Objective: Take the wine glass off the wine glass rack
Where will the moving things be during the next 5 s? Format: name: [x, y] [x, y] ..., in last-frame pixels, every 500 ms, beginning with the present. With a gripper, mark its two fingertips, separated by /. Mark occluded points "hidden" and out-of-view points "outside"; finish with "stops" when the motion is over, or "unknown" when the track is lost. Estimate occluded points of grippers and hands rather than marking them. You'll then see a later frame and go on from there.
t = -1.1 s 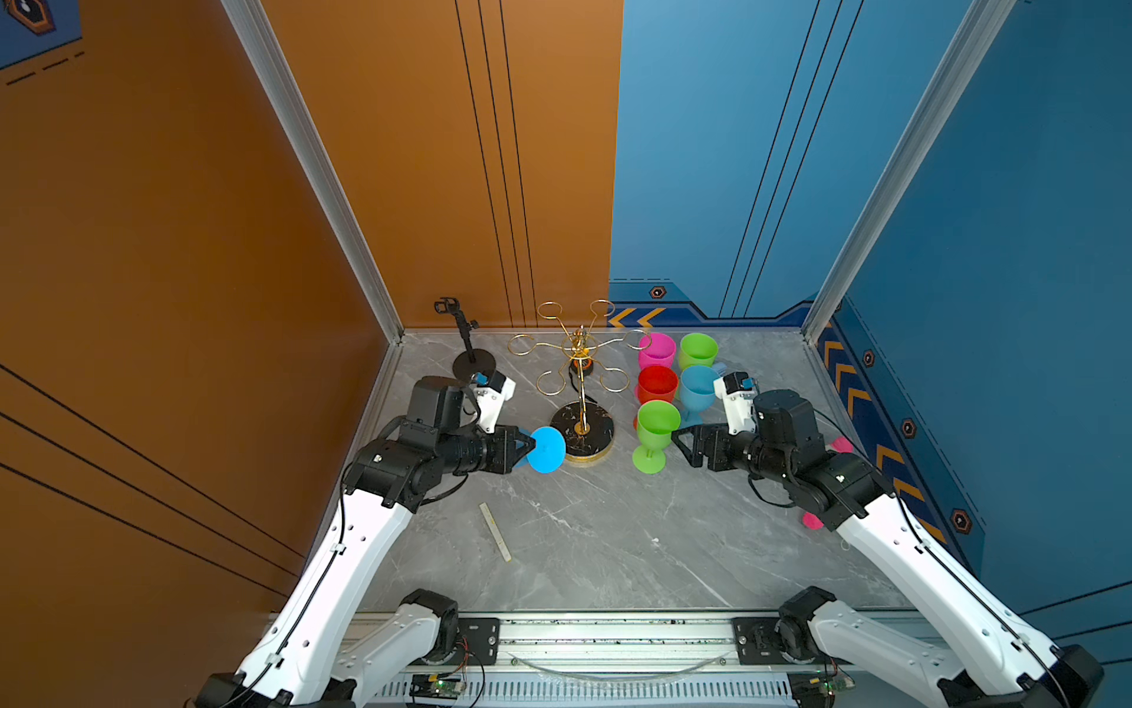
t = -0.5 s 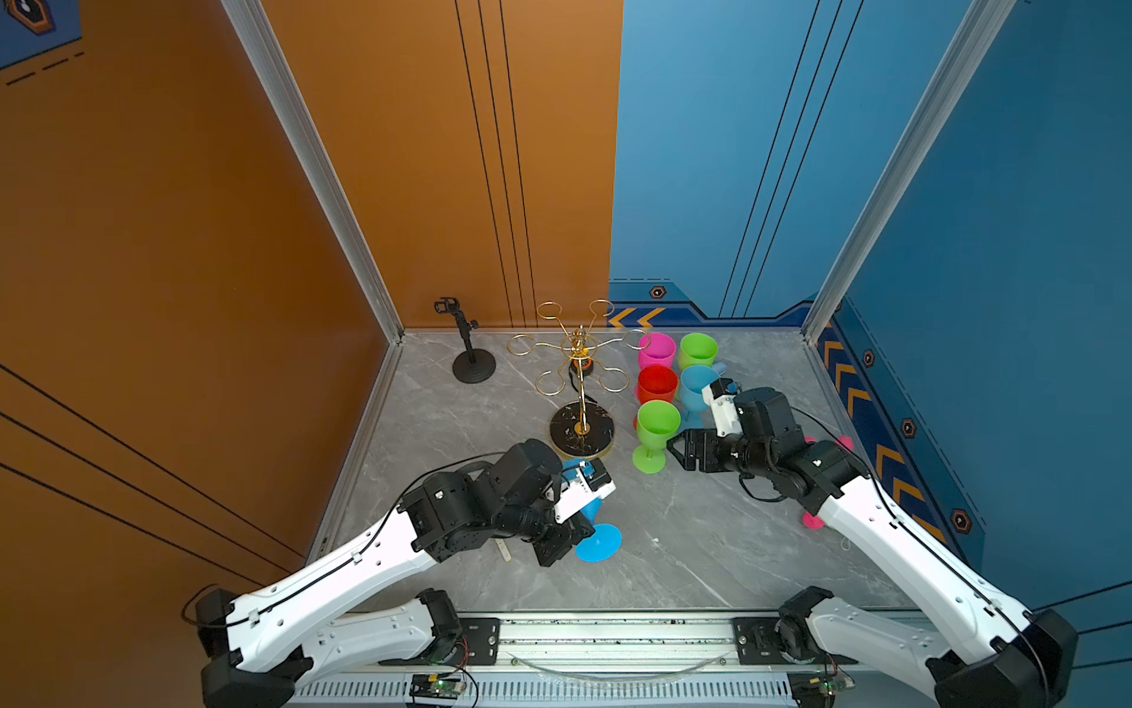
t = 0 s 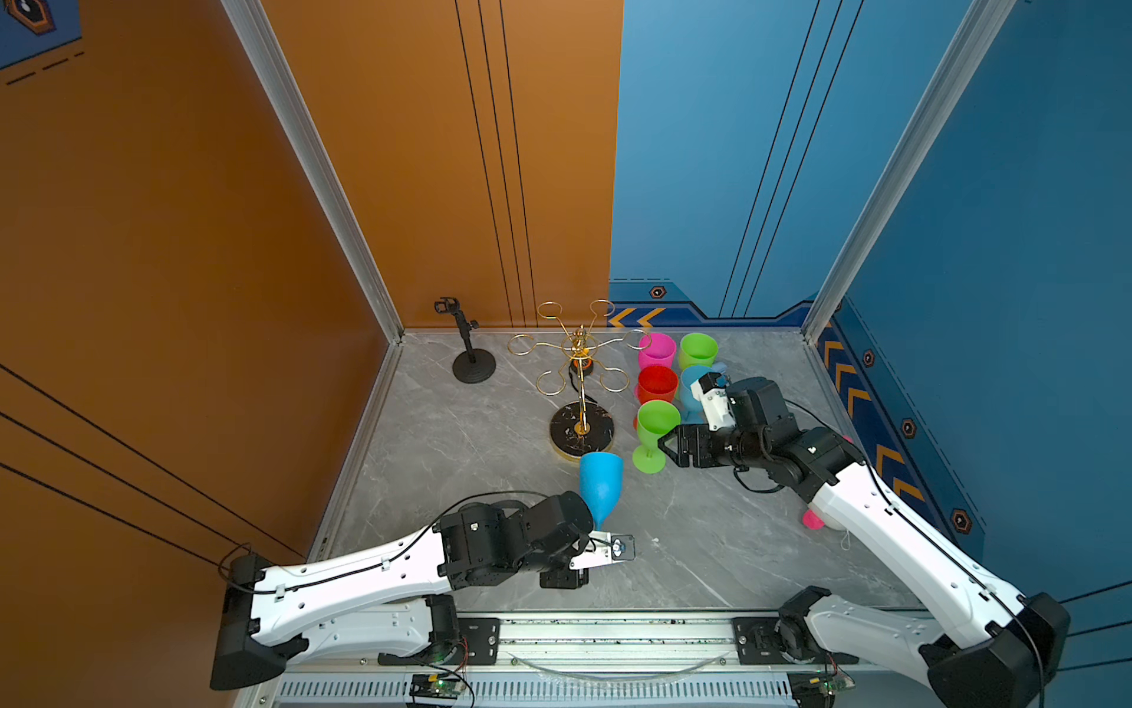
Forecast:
blue plastic wine glass: [600, 490] [604, 482] [611, 474] [615, 471] [617, 471] [617, 471] [631, 468] [658, 473] [685, 464] [711, 452] [705, 442]
robot's left gripper: [595, 548]/[595, 550] [582, 539]/[582, 541] [583, 525]/[582, 527] [582, 520]/[582, 521] [581, 519]/[580, 520] [583, 518]/[580, 522] [589, 513]/[579, 527] [584, 485]/[592, 517] [523, 445]/[565, 477] [475, 438]/[526, 453] [467, 440]/[517, 450]
robot's right gripper: [660, 443]/[692, 442] [651, 441]/[679, 439] [639, 450]/[658, 447] [635, 451]/[645, 449] [638, 450]/[640, 450] [640, 450]/[641, 450] [652, 448]/[653, 448] [679, 454]/[680, 454] [723, 445]/[724, 445] [736, 436]/[738, 436] [728, 426]/[729, 426]

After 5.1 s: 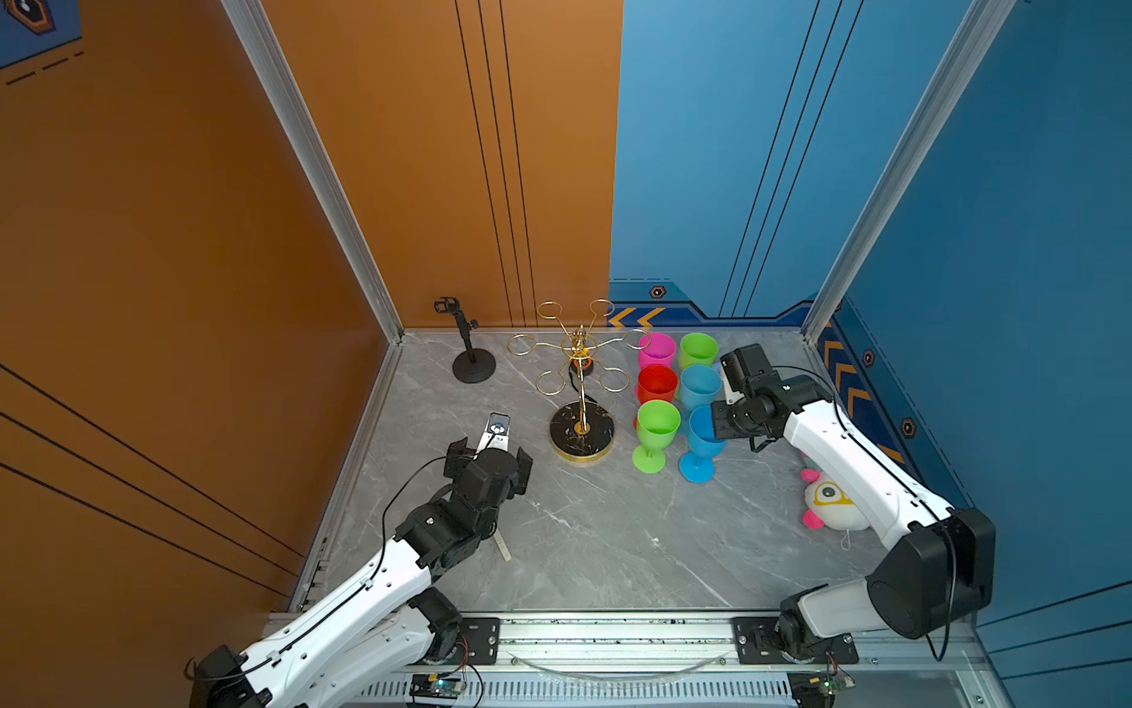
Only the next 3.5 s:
robot's left gripper: [467, 441]/[517, 450] [468, 440]/[518, 450] [468, 441]/[518, 451] [464, 439]/[514, 447] [442, 437]/[491, 435] [435, 439]/[480, 436] [438, 429]/[482, 427] [441, 426]/[483, 424]
robot's right gripper: [727, 424]/[728, 424] [722, 420]/[724, 420] [719, 415]/[723, 415] [711, 412]/[734, 410] [733, 394]/[775, 397] [746, 408]/[793, 418] [751, 420]/[795, 432] [741, 424]/[785, 432]

